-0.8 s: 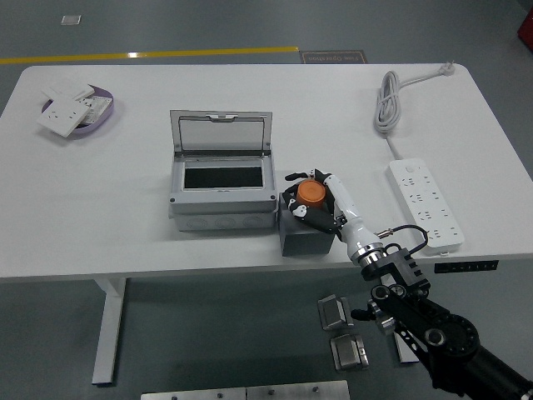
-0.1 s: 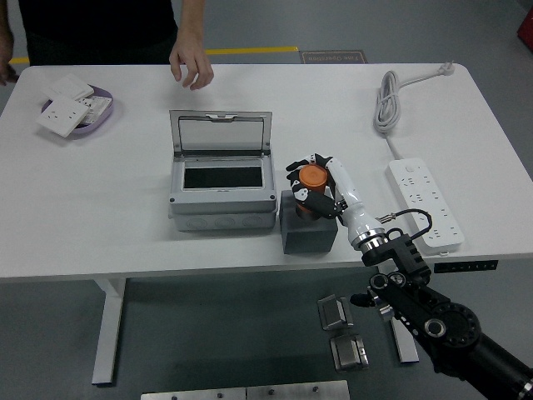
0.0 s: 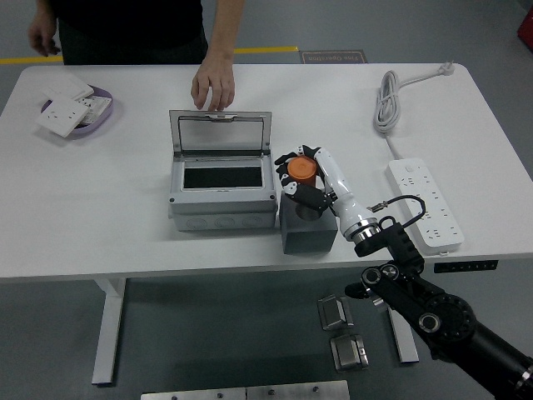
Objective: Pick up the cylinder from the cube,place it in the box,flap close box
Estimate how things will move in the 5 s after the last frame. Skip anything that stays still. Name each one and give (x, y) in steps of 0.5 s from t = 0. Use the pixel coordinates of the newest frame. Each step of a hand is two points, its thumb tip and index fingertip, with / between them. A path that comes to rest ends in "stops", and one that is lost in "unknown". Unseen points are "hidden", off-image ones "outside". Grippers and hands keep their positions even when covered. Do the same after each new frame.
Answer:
orange cylinder: (301, 173) (237, 175) (236, 167) (241, 164) (236, 172) (232, 181) (237, 181) stops
transparent hinged box lid: (221, 132) (221, 133) (221, 133) (221, 133) (221, 133) (221, 133) (221, 133) (221, 134) (220, 140) (220, 147) (221, 162)
black and white robot hand: (284, 178)/(276, 162) (220, 187)/(213, 172) (223, 180)/(215, 169) (229, 176)/(219, 166) (219, 181)/(213, 159) (200, 177)/(199, 142) (178, 135)/(178, 98) (212, 128)/(217, 96) (209, 151)/(211, 118) (219, 165)/(220, 130) (218, 186)/(217, 149)
human hand on the left: (58, 51)/(46, 56) (127, 34)/(114, 41) (146, 44)/(134, 50) stops
human hand on the right: (195, 100)/(199, 108) (207, 123)/(209, 140) (213, 125)/(211, 146) stops

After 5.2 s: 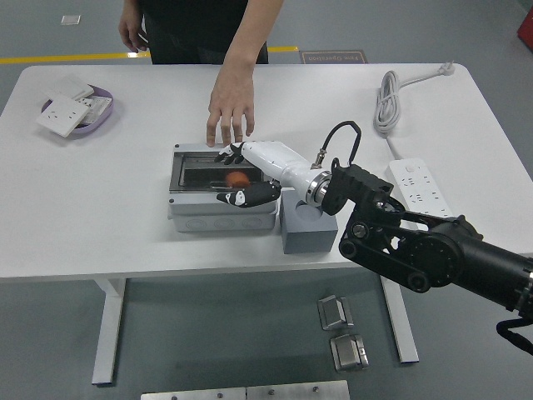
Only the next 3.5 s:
black and white robot hand: (217, 197)/(215, 160) (264, 165)/(257, 125) (352, 116)/(365, 83) (459, 102)/(481, 79) (480, 97)/(504, 73) (479, 96)/(503, 72) (477, 97)/(502, 75) (473, 101)/(495, 81)
human hand on the left: (148, 46)/(136, 53) (76, 32)/(69, 36) outside outside outside outside outside outside
human hand on the right: (210, 127)/(211, 146) (125, 82)/(134, 92) outside outside outside outside outside outside

